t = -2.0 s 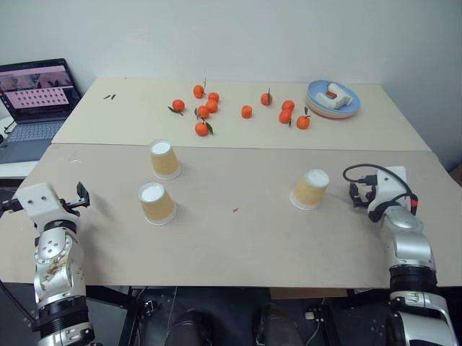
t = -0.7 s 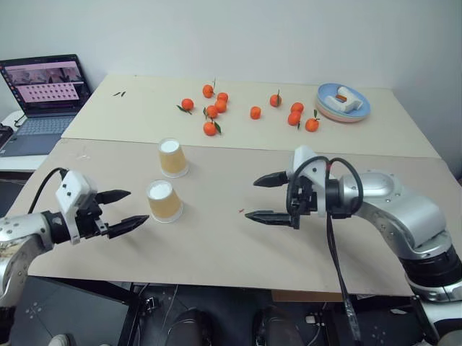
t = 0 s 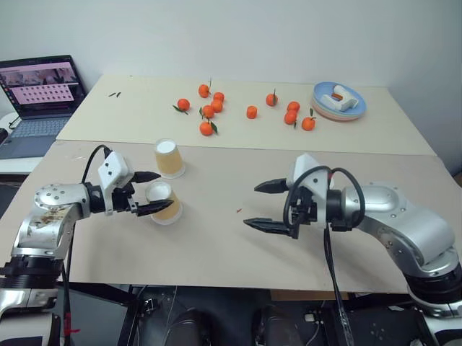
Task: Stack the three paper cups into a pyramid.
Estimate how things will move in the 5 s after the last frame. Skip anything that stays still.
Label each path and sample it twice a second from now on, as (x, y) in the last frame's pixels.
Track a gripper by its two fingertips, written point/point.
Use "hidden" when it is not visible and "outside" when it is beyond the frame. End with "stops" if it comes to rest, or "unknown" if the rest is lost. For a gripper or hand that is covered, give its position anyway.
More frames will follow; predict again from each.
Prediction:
tan paper cup: (164, 202) (165, 200) (238, 199) stops
tan paper cup: (170, 159) (170, 159) (170, 159) (170, 159) (173, 157) (173, 157) (173, 157) (172, 157) (170, 157) (191, 175) (210, 202)
left gripper: (174, 201)/(161, 175) (173, 197)/(163, 179) (247, 200)/(241, 177) (248, 204)/(244, 173) (214, 138)/(188, 115) (197, 157)/(161, 150) (186, 153)/(148, 153) (183, 145)/(150, 144) (180, 143)/(157, 142) (204, 168)/(189, 157) (226, 204)/(223, 182)
right gripper: (243, 221)/(253, 190) (244, 218)/(256, 187) (248, 207)/(261, 177) (249, 203)/(264, 173) (248, 204)/(260, 175) (245, 204)/(257, 176) (245, 204)/(257, 175) (245, 203)/(258, 174) (245, 202)/(258, 174) (249, 199)/(264, 172) (253, 197)/(270, 171)

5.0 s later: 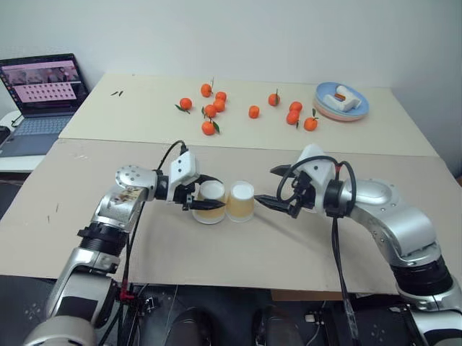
tan paper cup: (315, 192) (315, 192) (315, 192) (315, 192) (314, 192) (307, 191) (305, 190) (291, 130) (232, 169) stops
left gripper: (226, 204)/(223, 182) (229, 205)/(226, 178) (225, 195)/(222, 164) (217, 190)/(214, 154) (220, 187)/(216, 151) (221, 185)/(215, 149) (220, 187)/(215, 151) (200, 186)/(189, 156) (196, 201)/(183, 172) (196, 207)/(184, 177) (195, 206)/(183, 176)
right gripper: (253, 197)/(270, 171) (255, 195)/(272, 170) (265, 194)/(282, 169) (329, 182)/(352, 161) (318, 208)/(336, 190) (299, 190)/(318, 171) (300, 188)/(319, 172) (287, 130)/(306, 105) (228, 173)/(235, 139) (230, 174)/(235, 144) (228, 176)/(233, 145)

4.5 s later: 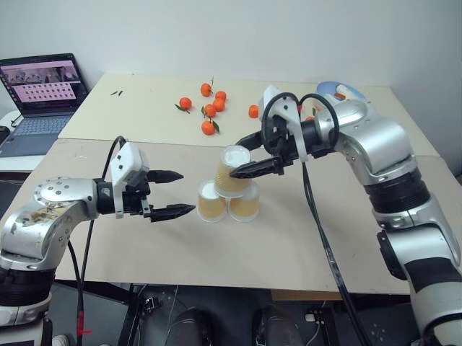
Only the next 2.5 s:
left gripper: (196, 207)/(184, 177) (195, 206)/(183, 176) (195, 206)/(183, 175) (186, 198)/(169, 173) (143, 174)/(113, 171) (118, 166)/(85, 170)
right gripper: (230, 174)/(235, 144) (228, 176)/(233, 145) (226, 177)/(231, 146) (245, 125)/(256, 98) (353, 146)/(386, 142) (336, 177)/(367, 176)

